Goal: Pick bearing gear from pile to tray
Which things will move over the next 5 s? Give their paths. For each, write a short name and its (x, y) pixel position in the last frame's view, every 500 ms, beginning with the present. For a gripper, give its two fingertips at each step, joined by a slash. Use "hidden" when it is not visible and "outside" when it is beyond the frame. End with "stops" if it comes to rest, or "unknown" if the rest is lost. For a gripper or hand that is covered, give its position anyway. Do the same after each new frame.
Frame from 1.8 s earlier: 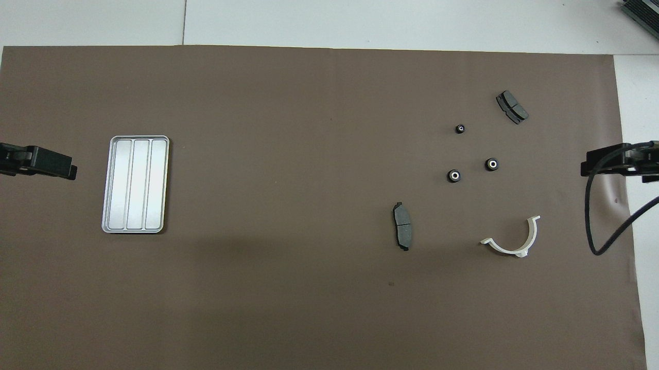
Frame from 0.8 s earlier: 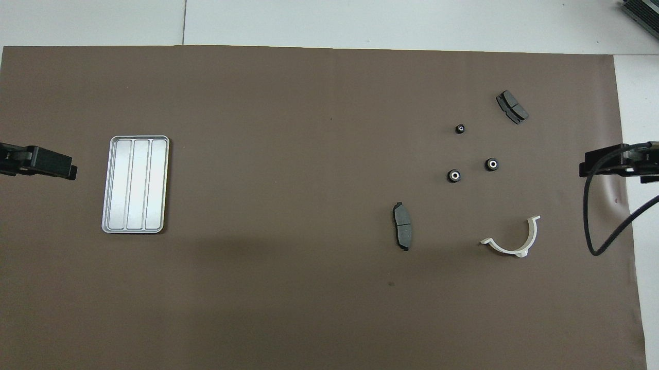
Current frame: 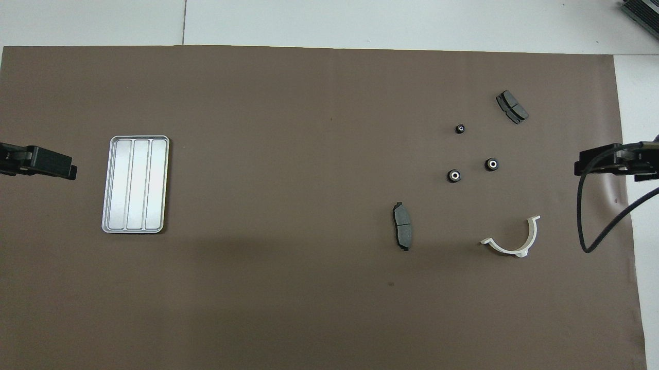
robot's right gripper: (635, 175)/(578, 170) (579, 164)/(532, 161) (522, 144)/(484, 146) (511, 162)/(477, 164) (509, 164)/(475, 167) (504, 165)/(478, 168) (497, 164)/(485, 166) (493, 158)/(481, 159) (421, 138)/(407, 136) (334, 154)/(321, 150) (311, 176)/(298, 174)

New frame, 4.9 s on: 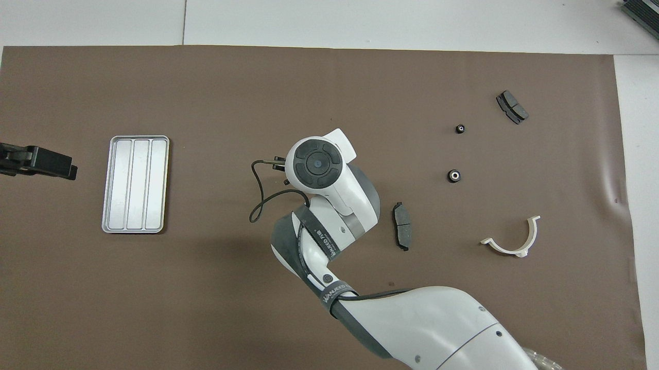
robot's left gripper: (72, 173)/(16, 170) (72, 173)/(16, 170) (83, 170)/(27, 166) (225, 173)/(178, 171) (293, 196)/(254, 194) (321, 193)/(287, 193) (322, 186)/(293, 186) (315, 185)/(290, 185) (301, 179)/(288, 179) (248, 155)/(234, 157) (146, 137)/(130, 138)
robot's right gripper: (312, 172)/(298, 169) (318, 184)/(300, 181) (378, 148)/(341, 137) (467, 132)/(430, 130) (491, 131)/(456, 132) (485, 130)/(451, 132) (482, 132)/(451, 133) (475, 133)/(454, 134) stops

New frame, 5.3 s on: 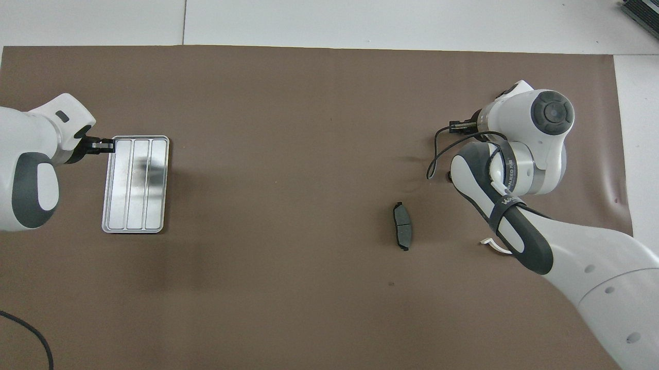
black bearing gear: (104, 146) (116, 169) (124, 172) stops
small black bearing gear: (460, 128) hidden hidden hidden hidden hidden (305, 188) stops
robot's left gripper: (112, 147)/(96, 146) (125, 170)/(110, 169) (148, 168)/(111, 166) (144, 149)/(104, 146) (118, 133)/(69, 130) (109, 127)/(58, 125) (101, 143)/(51, 141) (100, 152)/(50, 151) (102, 152)/(51, 150) (92, 148)/(40, 148) (92, 148)/(41, 148)
robot's right gripper: (469, 130)/(457, 130) (466, 128)/(457, 128) (435, 127)/(425, 126) (344, 166)/(334, 164) (310, 187)/(301, 185) (317, 190)/(298, 186) (368, 160)/(332, 150) (459, 144)/(421, 141) (497, 159)/(462, 167) (479, 169)/(445, 177) (473, 173)/(440, 181)

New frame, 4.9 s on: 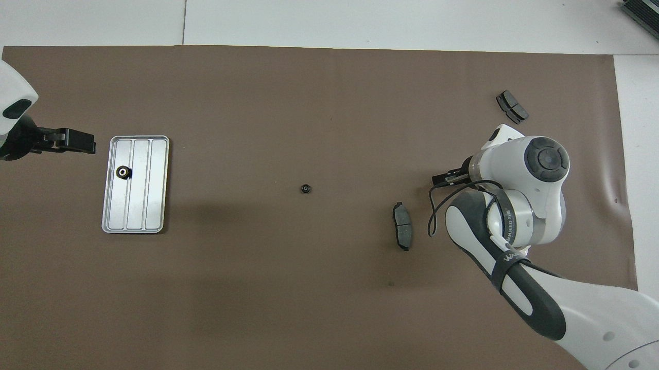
small black bearing gear: (305, 188) (305, 188) (305, 188) hidden hidden hidden hidden hidden hidden hidden (204, 133)
robot's left gripper: (91, 148)/(41, 148) (92, 145)/(41, 145) (194, 152)/(147, 150) (286, 188)/(245, 184) (317, 192)/(282, 190) (317, 187)/(285, 186) (315, 189)/(287, 188) (315, 189)/(290, 188) (308, 185)/(299, 184) (282, 170)/(273, 170) (198, 133)/(188, 135)
robot's right gripper: (473, 172)/(440, 181) (471, 175)/(440, 183) (471, 176)/(440, 184) (471, 176)/(440, 184) (471, 166)/(440, 174) (468, 168)/(441, 173) (467, 170)/(442, 175) (466, 171)/(443, 176) (462, 173)/(450, 175) (455, 174)/(443, 176) (409, 165)/(396, 165)

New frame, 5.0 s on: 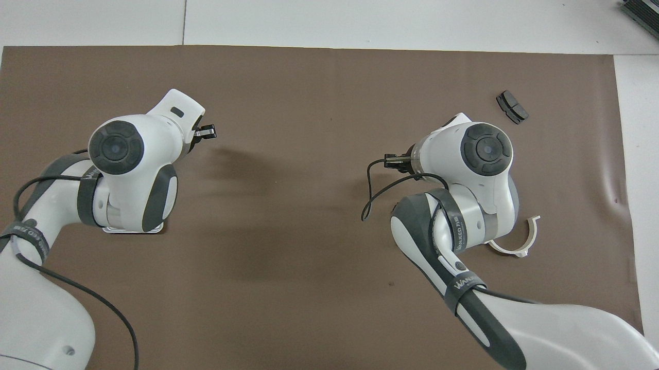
small black bearing gear: (207, 133) (137, 133) (141, 151) (140, 162) (140, 162) hidden (140, 162) stops
robot's left gripper: (201, 134)/(192, 136) (133, 133)/(123, 133) (142, 150)/(132, 150) (155, 150)/(118, 151) (148, 133)/(109, 134) (168, 139)/(129, 141) (255, 165)/(217, 170) (319, 204)/(283, 208) (319, 200)/(285, 204) (312, 204)/(294, 206) (304, 206)/(291, 207)
robot's right gripper: (411, 165)/(397, 165) (389, 175)/(375, 173) (330, 196)/(317, 194) (318, 205)/(298, 202) (370, 173)/(333, 162) (455, 147)/(415, 138) (550, 153)/(505, 144) (651, 182)/(594, 175) (642, 183)/(584, 178) (639, 184)/(581, 179) (636, 184)/(579, 179)

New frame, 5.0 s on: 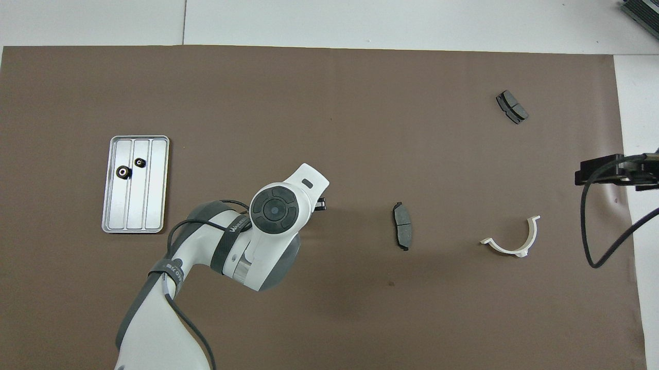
black bearing gear: hidden (245, 175) (171, 173) (128, 178) (125, 186) stops
robot's left gripper: (305, 206)/(292, 208) (242, 179)/(228, 182) (166, 172)/(152, 174) (126, 179)/(111, 179) (141, 183)/(116, 183) (141, 172)/(101, 171) (101, 150)/(53, 145) (75, 144)/(22, 139) (68, 149)/(14, 146) (71, 167)/(15, 163) (60, 172)/(1, 167)

